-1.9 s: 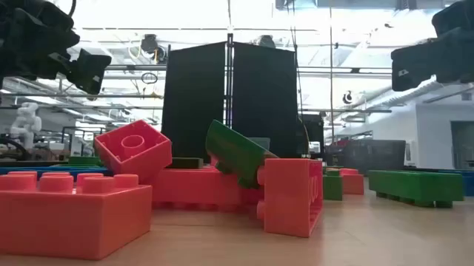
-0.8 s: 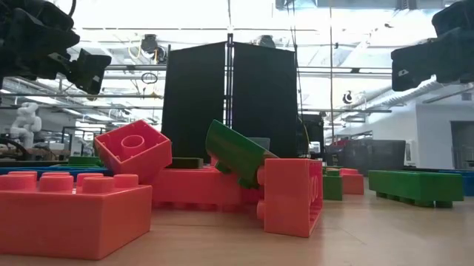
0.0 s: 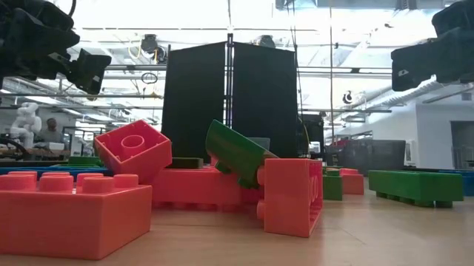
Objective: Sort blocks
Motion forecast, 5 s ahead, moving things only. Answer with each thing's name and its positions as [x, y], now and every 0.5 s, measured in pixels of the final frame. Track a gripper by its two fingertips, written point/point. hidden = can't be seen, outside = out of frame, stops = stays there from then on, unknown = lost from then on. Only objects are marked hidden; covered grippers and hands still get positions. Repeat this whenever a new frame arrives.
robot's left gripper: [107, 64]/[76, 43] [107, 63]/[76, 43] outside outside outside outside outside outside outside [133, 14]/outside [139, 54]/[148, 25]
robot's right gripper: [392, 55]/[392, 55] [392, 48]/[392, 48] outside outside outside outside outside outside outside outside [359, 31]/[363, 42]

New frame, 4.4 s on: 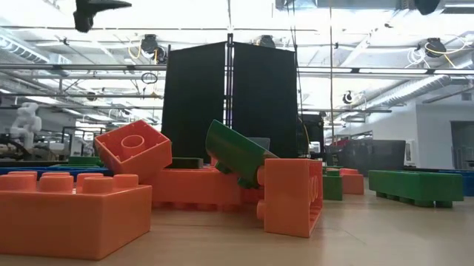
blue building block: [461, 183] [461, 183] [461, 183] [461, 183] [461, 183] [461, 183] [448, 181] [432, 178] [416, 174] [351, 102] hidden
robot's left gripper: [133, 7]/outside [136, 44]/[142, 12] [143, 68]/[154, 42] [140, 77]/[152, 54] [136, 81]/[148, 61] [135, 82]/[147, 63] stops
robot's right gripper: outside [364, 16]/[364, 29] [350, 80]/[350, 82] [406, 124]/[394, 135] [443, 117]/[420, 124] outside/[447, 166] outside/[441, 196] [459, 202]/[431, 196] [412, 181]/[402, 179] [345, 106]/[348, 107] [355, 129]/[362, 129]

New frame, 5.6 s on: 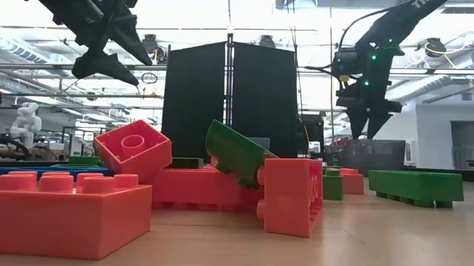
blue building block: hidden hidden hidden hidden hidden hidden hidden [247, 104] [313, 103] [351, 126] hidden
red building block: [224, 164] [224, 164] [224, 164] [224, 164] [224, 164] [220, 165] [215, 167] stops
robot's right gripper: [352, 141]/[367, 140] [295, 74]/[306, 89] [246, 108]/[257, 122] [229, 141]/[237, 148] [228, 150]/[240, 153] [223, 172]/[238, 172] [247, 183]/[254, 181] [234, 123]/[238, 127] [314, 91]/[318, 91] [345, 142]/[352, 142] [333, 144]/[352, 146]

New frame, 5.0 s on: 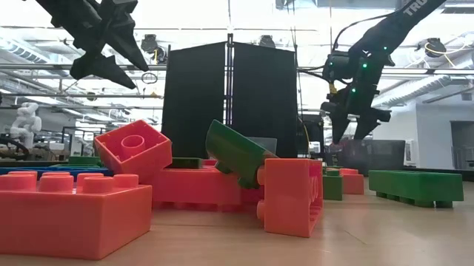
blue building block: hidden hidden hidden hidden hidden hidden hidden [190, 105] [228, 108] [291, 112] [342, 116]
translucent grey plastic bin: [249, 154] [249, 154] [249, 154] [249, 154] [249, 154] [252, 153] [254, 147] [253, 143] stops
robot's left gripper: [133, 87]/[145, 70] [133, 87]/[145, 72] [131, 103]/[143, 90] [123, 94]/[134, 78] stops
robot's right gripper: [333, 144]/[352, 146] [279, 67]/[288, 83] [209, 97]/[222, 111] [182, 140]/[196, 143] [182, 152]/[197, 150] [179, 164]/[196, 162] [190, 180]/[197, 180] [170, 136]/[176, 138] [245, 96]/[248, 95] [321, 79]/[325, 78] [345, 128]/[350, 127]

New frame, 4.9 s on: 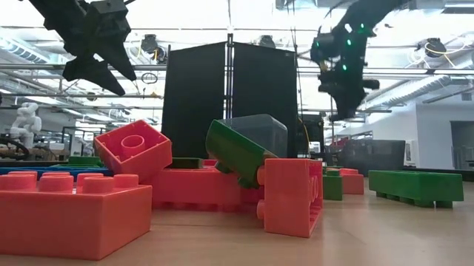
translucent grey plastic bin: [252, 143] [252, 143] [252, 143] [252, 143] [252, 143] [253, 143] [254, 143] [249, 137] [242, 129] [230, 133] [217, 144]
robot's left gripper: [121, 93]/[132, 79] [121, 94]/[132, 79] [150, 72]/[163, 60] [191, 90]/[204, 91] [229, 91]/[233, 101] [236, 108]/[234, 122] [243, 126]/[241, 132] [246, 109]/[246, 109] [231, 110]/[231, 110] [221, 120]/[221, 120] [221, 129]/[221, 129]
robot's right gripper: [342, 122]/[348, 121] [345, 134]/[357, 131] [329, 114]/[344, 115] [328, 66]/[342, 71] [333, 61]/[346, 65] [333, 61]/[346, 65] [330, 59]/[342, 65] stops

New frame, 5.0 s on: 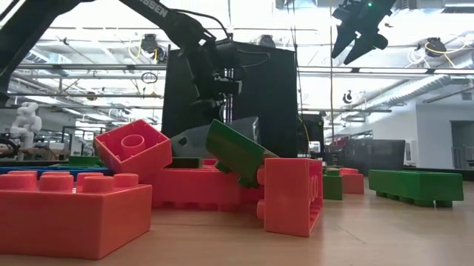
translucent grey plastic bin: [217, 144] [219, 151] [220, 154] stops
robot's left gripper: [221, 129]/[221, 129] [231, 124]/[229, 126] [235, 27]/[234, 22] outside [137, 32]/[136, 26] [137, 77]/[140, 73] [137, 76]/[141, 72] [137, 76]/[140, 73] [137, 76]/[141, 73] [137, 76]/[141, 73] [139, 96]/[143, 95]
robot's right gripper: [330, 59]/[342, 65] [330, 59]/[342, 65] [318, 50]/[325, 60] [313, 87]/[306, 98] [244, 55]/[240, 66] [218, 116]/[220, 120] [228, 139]/[228, 139] [217, 111]/[217, 111] [228, 157]/[228, 157] [237, 161]/[237, 161] [232, 145]/[232, 145]

